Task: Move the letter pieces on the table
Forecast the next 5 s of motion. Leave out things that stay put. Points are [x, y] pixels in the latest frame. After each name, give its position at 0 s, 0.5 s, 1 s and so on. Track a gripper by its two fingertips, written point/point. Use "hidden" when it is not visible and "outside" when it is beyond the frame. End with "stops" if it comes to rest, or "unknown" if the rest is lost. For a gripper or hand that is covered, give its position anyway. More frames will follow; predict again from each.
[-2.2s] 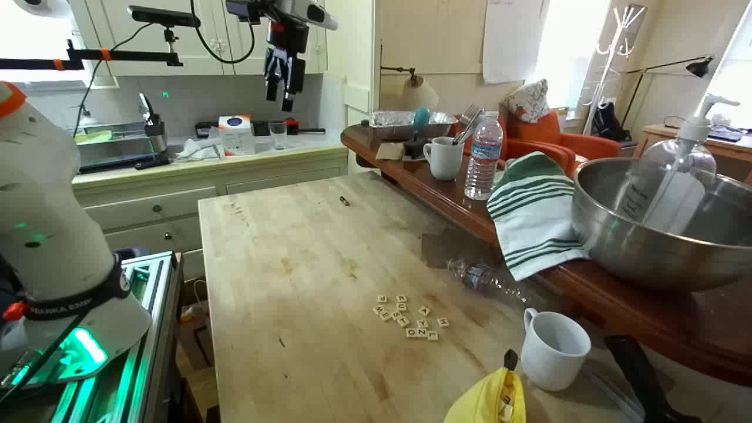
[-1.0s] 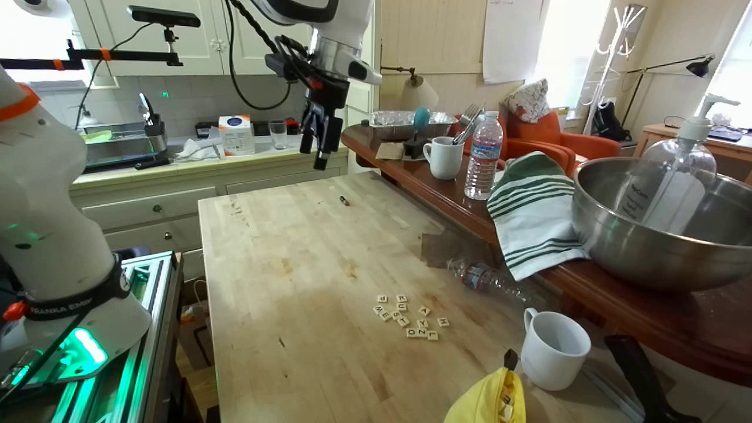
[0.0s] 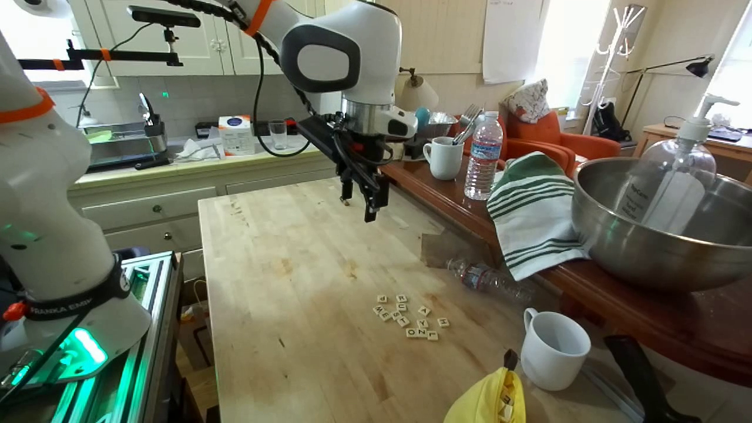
cream letter tile: [402, 298] [402, 298] [402, 298] [402, 298] [402, 298] [402, 298] hidden hidden [399, 298] [392, 283] hidden
gripper: [369, 221]/[347, 201] [390, 221]/[365, 204] [403, 249]/[375, 231] [403, 272]/[386, 261] [402, 283]/[401, 283] [403, 291]/[403, 291] [403, 295]/[403, 295] [406, 299]/[406, 299] [404, 295]/[404, 294] [393, 283]/[393, 283] [379, 274]/[379, 274]

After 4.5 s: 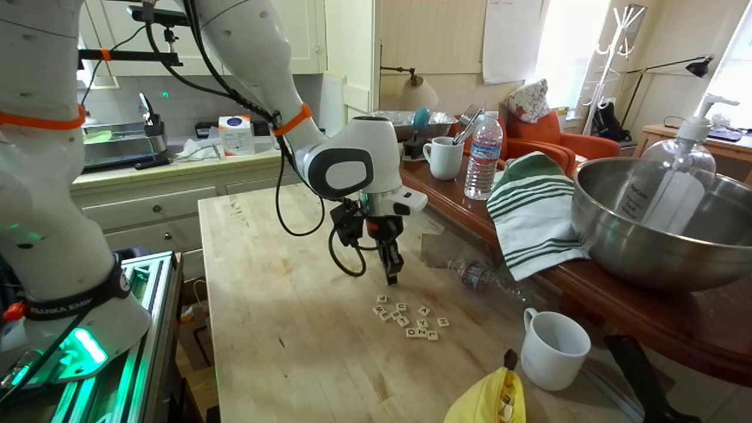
cream letter tile: [391, 282] hidden hidden hidden [368, 268] stops
cream letter tile: [402, 307] [402, 307] [402, 307] [402, 307] [402, 307] [402, 307] [402, 307] [402, 306] [402, 305] [401, 297] [396, 283]
gripper: [393, 283]/[392, 283] [378, 273]/[378, 273] [370, 271]/[370, 271] [370, 268]/[370, 268] [380, 257]/[380, 257] [392, 270]/[392, 270] [404, 287]/[404, 286] [404, 307]/[404, 307] [406, 309]/[406, 309] [408, 297]/[408, 297] [402, 281]/[402, 281]

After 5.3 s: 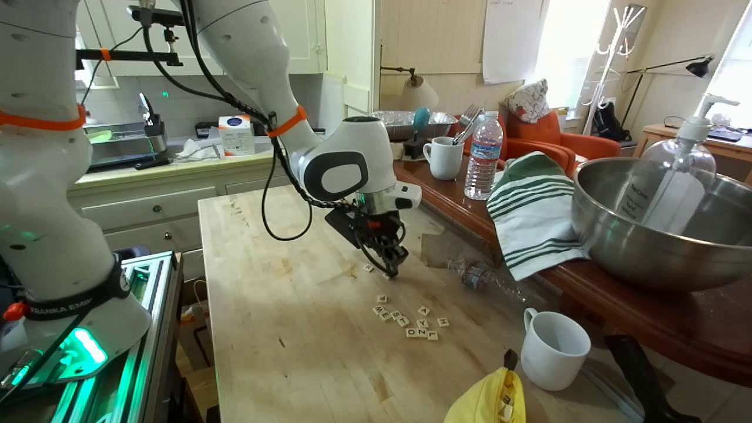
cream letter tile: [389, 276] [380, 274] [375, 271] stops
gripper: [393, 275]/[393, 275] [385, 272]/[385, 272] [381, 270]/[381, 270] [380, 270]/[380, 270] [380, 270]/[380, 270] [382, 269]/[382, 269] [389, 265]/[389, 265] [403, 285]/[403, 285] [402, 306]/[401, 305] [396, 312]/[395, 312] [395, 317]/[395, 317]

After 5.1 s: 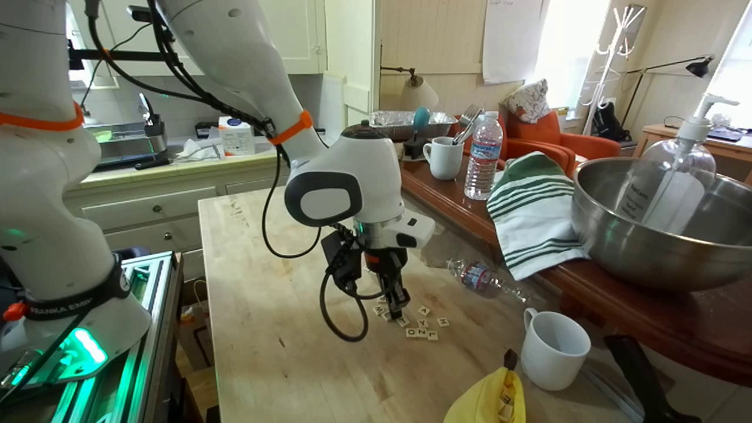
cream letter tile: hidden hidden hidden hidden hidden [401, 288] [397, 286] [391, 282] [385, 278] stops
gripper: [396, 317]/[396, 316] [400, 314]/[400, 314] [401, 313]/[401, 313] [405, 310]/[405, 310] [408, 313]/[408, 313] [405, 297]/[405, 296] [398, 281]/[398, 281] [391, 276]/[391, 276] stops

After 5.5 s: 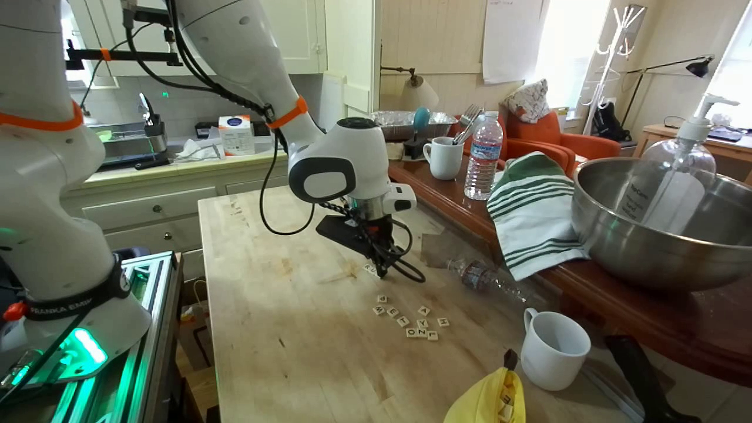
gripper: [383, 274]/[383, 274] [383, 274]/[382, 274] [383, 275]/[383, 275] [387, 272]/[386, 272] [395, 278]/[395, 278] [403, 299]/[403, 299] [402, 312]/[402, 312] [407, 322]/[407, 322] stops

